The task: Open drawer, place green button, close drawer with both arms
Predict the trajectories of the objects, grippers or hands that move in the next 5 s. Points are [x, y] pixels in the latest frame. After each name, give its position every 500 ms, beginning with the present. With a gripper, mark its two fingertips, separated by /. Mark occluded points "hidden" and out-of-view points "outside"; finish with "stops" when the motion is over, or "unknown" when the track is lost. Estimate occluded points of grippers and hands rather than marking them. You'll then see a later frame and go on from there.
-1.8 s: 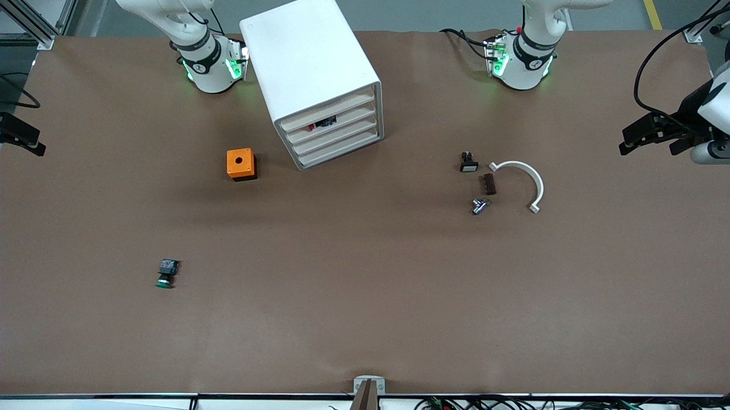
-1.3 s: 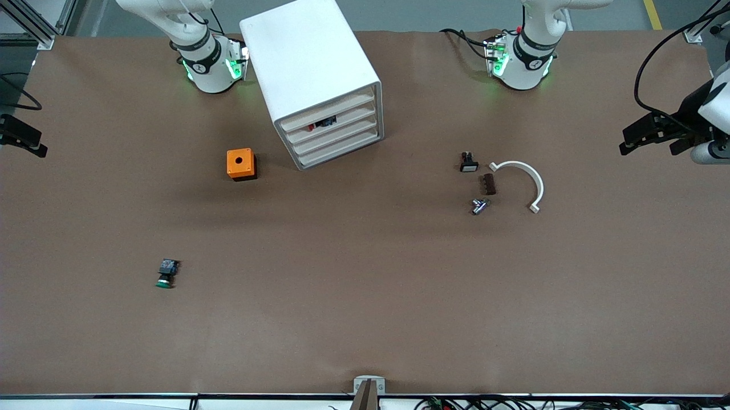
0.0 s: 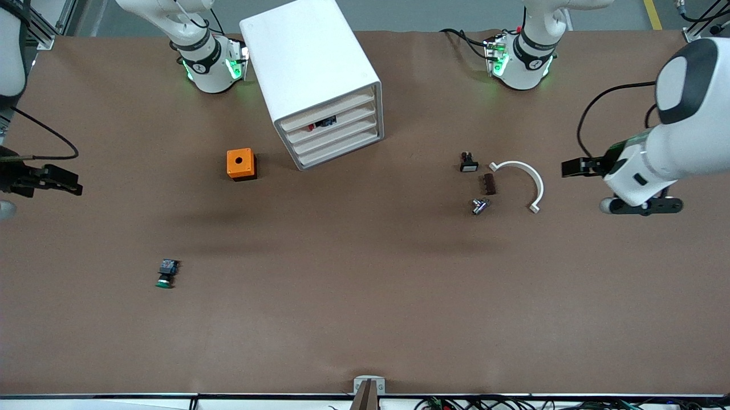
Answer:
green push button: [167, 273] [167, 273] [167, 273] [167, 273] [167, 273] [167, 273] [167, 273] [167, 273] [173, 273] [181, 268] [191, 253]
robot's left gripper: [564, 173]/[603, 173] [479, 186]/[511, 171] [433, 205]/[451, 177] [412, 209]/[417, 179] [397, 185]/[400, 162] [376, 163]/[378, 145] [367, 145]/[368, 134] [360, 133]/[361, 123] [355, 125]/[356, 117] stops
robot's right gripper: [35, 193]/[80, 191] [66, 224]/[106, 222] [100, 244]/[135, 246] [127, 259]/[159, 263] [139, 267]/[169, 272] [148, 268]/[176, 274] [155, 267]/[182, 273] [163, 269]/[176, 272] [166, 271]/[179, 273] [173, 264]/[186, 268] [189, 244]/[201, 250]

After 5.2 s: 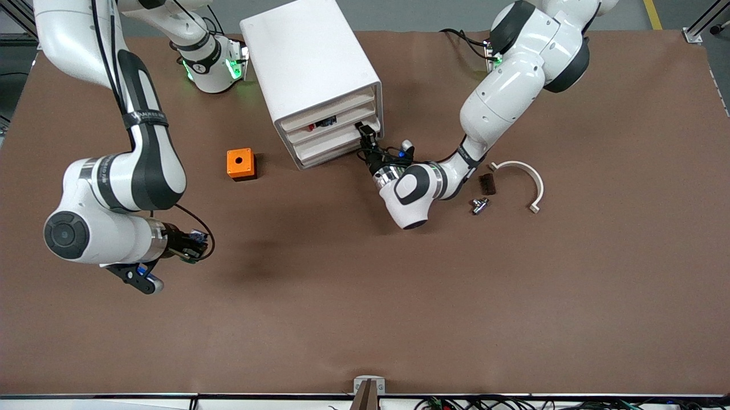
green push button: [195, 247] [216, 229] [238, 214] [275, 190] [314, 179] [332, 175] [342, 174] stops
white drawer: [321, 109] [326, 121] [333, 135] [338, 142] stops
robot's left gripper: [356, 124]/[356, 122] [365, 139]/[365, 138] [372, 151]/[372, 150] [377, 161]/[377, 158] [376, 176]/[383, 157] [373, 190]/[390, 164] [379, 203]/[399, 179] [383, 221]/[406, 201] [389, 234]/[415, 217] [386, 232]/[414, 218] [375, 224]/[404, 211]
robot's right gripper: [192, 238]/[205, 246] [216, 220]/[228, 229] [238, 204]/[249, 216] [277, 178]/[286, 191] [319, 168]/[326, 181] [337, 166]/[343, 178] [344, 166]/[350, 177] [347, 168]/[353, 179] [343, 164]/[353, 186] [308, 169]/[328, 194] [227, 189]/[258, 206]

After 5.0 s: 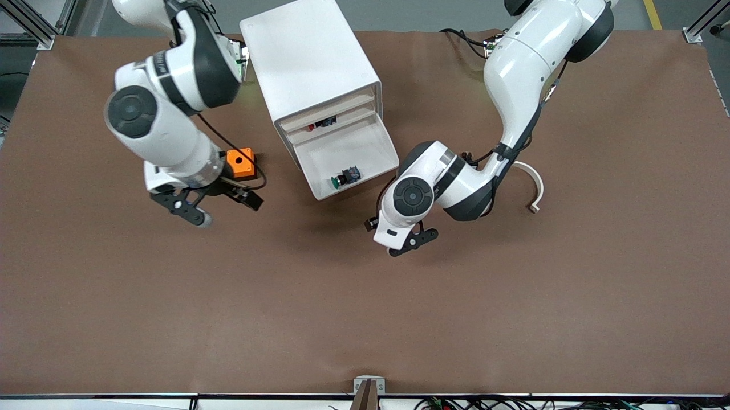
green push button: [346, 178] [346, 178] [346, 178] [344, 174] [338, 163] [332, 152] [327, 140] stops
white drawer: [338, 142] [338, 142] [338, 142] [336, 138] [330, 127] [324, 116] [319, 105] stops
robot's left gripper: [375, 224]/[404, 211] [363, 213]/[391, 199] [361, 201]/[389, 189] [356, 195]/[383, 182] [348, 185]/[374, 171] [339, 169]/[364, 155] [334, 155]/[358, 140] [331, 151]/[355, 135] [339, 170]/[363, 152] [384, 221]/[409, 199] [433, 226]/[462, 206]
robot's right gripper: [225, 190]/[256, 206] [162, 198]/[196, 209] [96, 193]/[134, 196] [64, 165]/[108, 166] [55, 159]/[100, 160] [53, 159]/[99, 160] [51, 157]/[96, 159] [50, 157]/[96, 158] [48, 155]/[94, 157] [44, 155]/[90, 157] [39, 157]/[85, 160]

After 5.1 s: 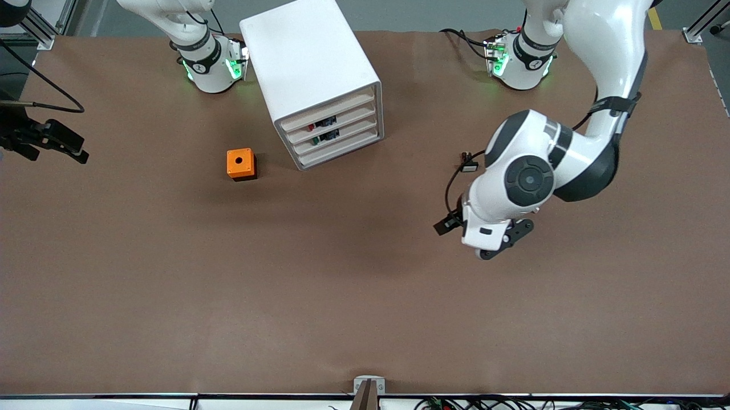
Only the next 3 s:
robot's left gripper: [441, 225]/[470, 206] [503, 218]/[539, 203] [571, 189]/[614, 183] [622, 156]/[668, 154] [625, 170]/[671, 168] [632, 160]/[681, 159] [630, 150]/[679, 149]
robot's right gripper: [40, 157]/[85, 160] [37, 158]/[83, 161] [28, 157]/[75, 160] [31, 158]/[78, 160] [37, 164]/[82, 167] [36, 171]/[81, 175] [33, 175]/[78, 178]

